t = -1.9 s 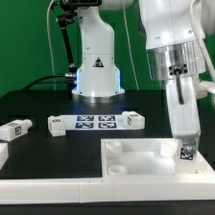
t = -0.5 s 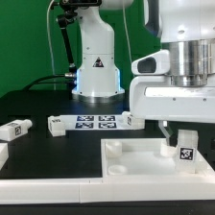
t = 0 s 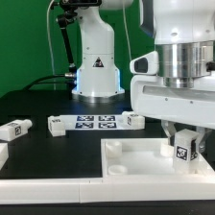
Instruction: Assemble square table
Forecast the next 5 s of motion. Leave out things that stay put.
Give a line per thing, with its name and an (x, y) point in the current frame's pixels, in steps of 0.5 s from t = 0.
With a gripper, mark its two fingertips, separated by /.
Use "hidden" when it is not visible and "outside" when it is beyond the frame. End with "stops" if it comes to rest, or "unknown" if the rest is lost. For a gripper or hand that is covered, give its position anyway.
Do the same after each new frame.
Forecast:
gripper: (178, 146)/(194, 150) (183, 145)/(186, 150) (186, 144)/(184, 151) (188, 139)/(184, 153) (189, 117)/(187, 128) (189, 117)/(187, 128) (184, 99)/(192, 106) (176, 105)/(198, 110) (161, 111)/(188, 112) (158, 115)/(190, 113) (158, 117)/(187, 113)

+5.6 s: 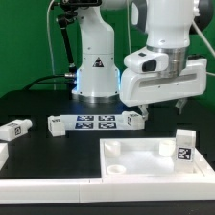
white table leg: (133, 120) (133, 120) (133, 120) (132, 120) (132, 120) (133, 120) (134, 120) (135, 118) (134, 107) (133, 97) (126, 96)
gripper: (148, 119)/(173, 115) (144, 120)/(168, 115) (137, 122)/(158, 117) (130, 121)/(151, 117) (128, 121)/(149, 118) (125, 121)/(145, 119) (130, 121)/(140, 120) (131, 116)/(141, 115) (122, 96)/(133, 96) (126, 98)/(139, 97) (119, 91)/(134, 91)

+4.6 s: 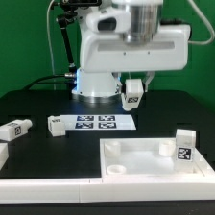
white table leg: (132, 94) (124, 97) (131, 98) (132, 103) (123, 109) (112, 121) (116, 134) (118, 144) (118, 148) (116, 147) (116, 147)
white square tabletop: (152, 160) (152, 160) (152, 160) (152, 160) (152, 160) (152, 160) (152, 160) (152, 160) (149, 159) (146, 158) (146, 158)
gripper: (125, 94)/(139, 93) (116, 90)/(132, 91) (102, 89)/(119, 91) (126, 90)/(143, 91) (109, 98)/(127, 98) (101, 114)/(119, 114) (107, 127)/(124, 127) (109, 135)/(126, 135) (107, 142)/(125, 142) (100, 144)/(132, 143) (96, 144)/(136, 144)

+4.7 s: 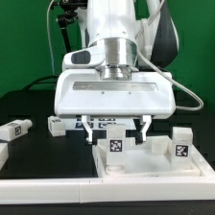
white table leg: (182, 149) (182, 149) (182, 149) (182, 149) (184, 150) (185, 150) (187, 151) stops
white square tabletop: (146, 158) (146, 158) (146, 158) (146, 158) (150, 158) (152, 159) (153, 160) stops
gripper: (97, 144)/(135, 144) (96, 144)/(135, 142) (95, 148)/(133, 144) (102, 146)/(132, 143) (108, 145)/(125, 145) (118, 147)/(126, 151) (120, 147)/(127, 154) (104, 143)/(137, 146) (101, 148)/(134, 148) (109, 148)/(124, 149) (110, 148)/(113, 154)

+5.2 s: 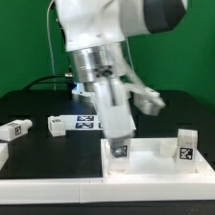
gripper: (114, 147)/(117, 155) (114, 145)/(146, 149) (96, 149)/(137, 146) (108, 149)/(126, 148) (106, 149)/(122, 150) (107, 150)/(108, 157) (108, 144)/(121, 155) (99, 146)/(133, 152) (99, 151)/(131, 153) (106, 152)/(119, 156) (111, 151)/(110, 158)

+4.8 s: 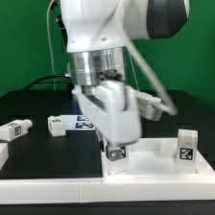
gripper: (107, 151)/(112, 158) (113, 150)/(109, 157) (117, 143)/(129, 155) (106, 148)/(138, 156) (113, 150)/(133, 154) (115, 150)/(126, 155) (119, 149)/(118, 156) (125, 151)/(117, 158) (125, 144)/(123, 158) (110, 146)/(128, 156) (109, 147)/(129, 153)

